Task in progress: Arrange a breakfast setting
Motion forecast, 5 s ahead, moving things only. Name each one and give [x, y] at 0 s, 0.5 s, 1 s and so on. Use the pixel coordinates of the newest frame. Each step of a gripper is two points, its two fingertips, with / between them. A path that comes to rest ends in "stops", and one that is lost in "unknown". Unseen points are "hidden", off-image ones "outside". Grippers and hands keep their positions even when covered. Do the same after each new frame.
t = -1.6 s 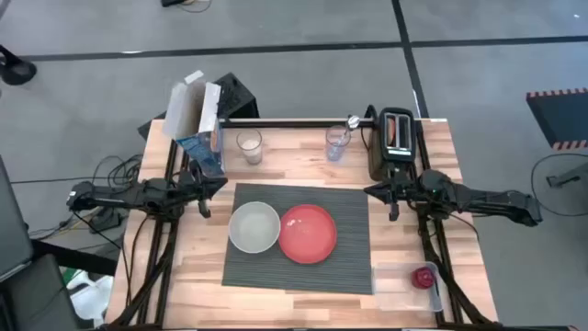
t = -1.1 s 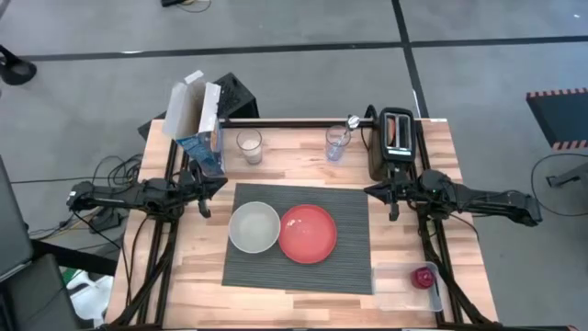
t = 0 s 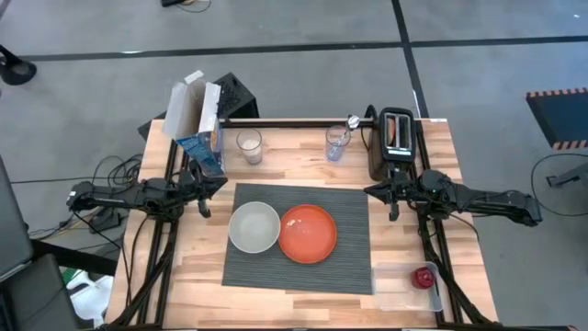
robot's left gripper: [228, 180]/[228, 180] [225, 185]/[225, 185] [221, 173]/[221, 173] [198, 132]/[200, 135] [182, 117]/[197, 128] [185, 123]/[199, 134] [193, 130]/[205, 141] [195, 140]/[202, 148] [197, 143]/[198, 143] [191, 140]/[191, 140] [186, 136]/[186, 136]
robot's right gripper: [364, 191]/[364, 189] [364, 191]/[364, 189] [364, 191]/[364, 189] [364, 190]/[364, 188] [364, 189]/[364, 187] [364, 189]/[364, 188] [364, 190]/[364, 188] [364, 190]/[364, 188] [364, 190]/[364, 188] [364, 187]/[364, 183] [363, 191]/[365, 177]

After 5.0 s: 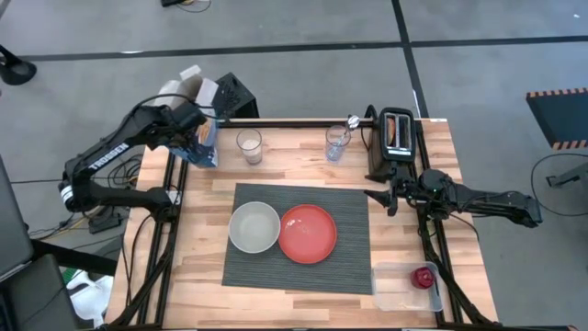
blue cereal box: [190, 122] [205, 108] [220, 95] [235, 81] [270, 106] [294, 131] [301, 141] [304, 146] stops
robot's left gripper: [186, 136]/[186, 136] [182, 120]/[182, 120] [182, 105]/[182, 105] [211, 105]/[211, 105] [241, 128]/[241, 128] [263, 150]/[263, 150] [267, 153]/[267, 153] [268, 155]/[268, 155] [269, 156]/[269, 156] [266, 144]/[266, 144] [268, 136]/[268, 136]
robot's right gripper: [363, 191]/[365, 177] [364, 191]/[365, 175] [364, 191]/[365, 173] [367, 184]/[368, 167] [368, 182]/[368, 164] [365, 187]/[362, 167] [360, 185]/[357, 164] [341, 181]/[336, 160] [339, 187]/[329, 164] [339, 190]/[326, 168] [339, 194]/[324, 174]

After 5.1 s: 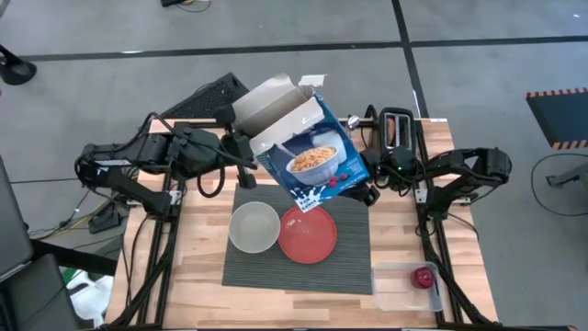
blue cereal box: [301, 145] [296, 137] [291, 129] [293, 128] [295, 130] [297, 131] [298, 133] [300, 137] [303, 142] [303, 150] [302, 158]
robot's left gripper: [266, 133]/[266, 133] [261, 125]/[261, 125] [259, 123]/[259, 123] [258, 122]/[258, 122] [267, 128]/[267, 128] [271, 132]/[271, 132] [273, 139]/[273, 139] [273, 140]/[273, 140] [274, 143]/[274, 143] [267, 173]/[267, 173] [258, 163]/[258, 173]
robot's right gripper: [339, 194]/[324, 175] [334, 179]/[321, 163] [333, 173]/[321, 160] [330, 168]/[320, 157] [329, 168]/[321, 150] [328, 170]/[320, 148] [327, 169]/[321, 151] [328, 169]/[320, 145] [327, 168]/[322, 149] [332, 176]/[325, 156] [332, 178]/[325, 159]

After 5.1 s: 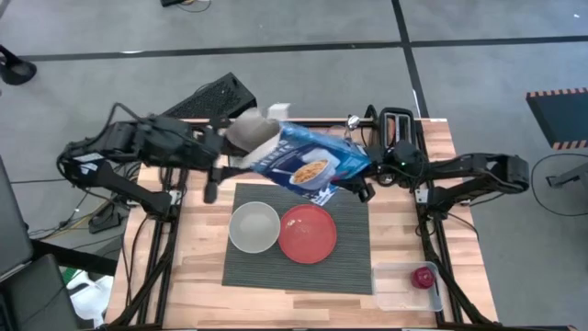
blue cereal box: [301, 159] [301, 174] [300, 190] [298, 210] [295, 212] [290, 211] [285, 210] [284, 210] [284, 208] [281, 208] [278, 210]
robot's left gripper: [252, 158]/[252, 170] [224, 148]/[224, 161] [214, 162]/[217, 173] [216, 182]/[218, 193] [222, 202]/[224, 213] [224, 195]/[228, 206] [217, 186]/[220, 197] [215, 185]/[217, 196] stops
robot's right gripper: [332, 179]/[325, 160] [338, 186]/[330, 167] [337, 204]/[328, 186] [335, 218]/[327, 201] [334, 221]/[328, 204] [333, 216]/[328, 199] [328, 218]/[324, 201] [326, 218]/[321, 201] [327, 215]/[323, 198] [321, 216]/[317, 198] [320, 217]/[316, 199]

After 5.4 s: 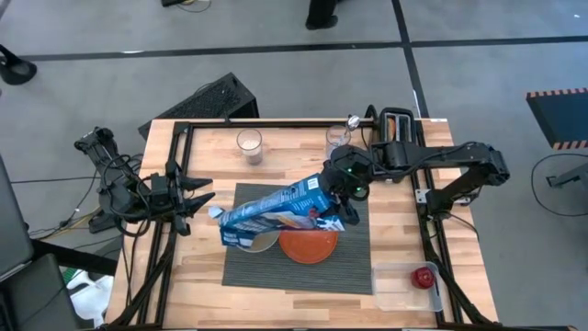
blue cereal box: [278, 211] [278, 211] [278, 210] [279, 210] [279, 210] [282, 210] [288, 211] [294, 212] [305, 213] [309, 214] [314, 214]
robot's left gripper: [213, 182]/[215, 193] [213, 182]/[215, 193] [213, 182]/[215, 194] [213, 182]/[215, 194] [213, 182]/[215, 194] [214, 184]/[216, 195] [214, 184]/[216, 195] [214, 183]/[216, 194] [214, 183]/[216, 194] [217, 186]/[219, 197] [227, 192]/[229, 203]
robot's right gripper: [321, 217]/[316, 199] [320, 217]/[315, 199] [320, 217]/[315, 199] [321, 217]/[316, 199] [321, 217]/[316, 199] [325, 218]/[320, 200] [334, 219]/[328, 200] [338, 221]/[331, 203] [344, 223]/[337, 205] stops

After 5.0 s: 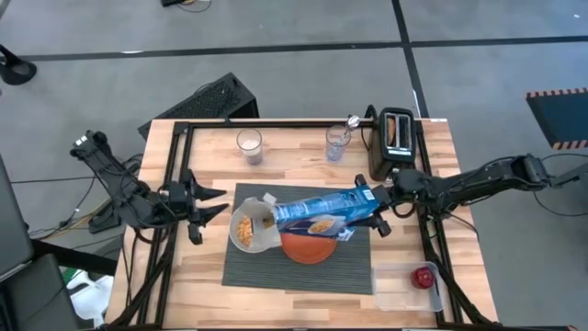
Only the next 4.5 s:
blue cereal box: [314, 214] [316, 202] [318, 189] [298, 187] [282, 186] [270, 179] [250, 169] [218, 145] [190, 119] [183, 110]
robot's left gripper: [227, 192]/[229, 203] [231, 188]/[234, 199] [252, 199]/[253, 214] [264, 186]/[268, 208] [264, 189]/[266, 212] [262, 184]/[264, 197] [247, 182]/[250, 195] [220, 161]/[226, 172] [192, 143]/[201, 151] [180, 121]/[192, 127]
robot's right gripper: [348, 224]/[339, 205] [355, 217]/[346, 196] [351, 206]/[343, 185] [334, 207]/[326, 185] [316, 199]/[309, 178] [302, 200]/[295, 177] [307, 201]/[299, 175] [324, 196]/[319, 171] [330, 206]/[324, 181] [329, 216]/[322, 192]

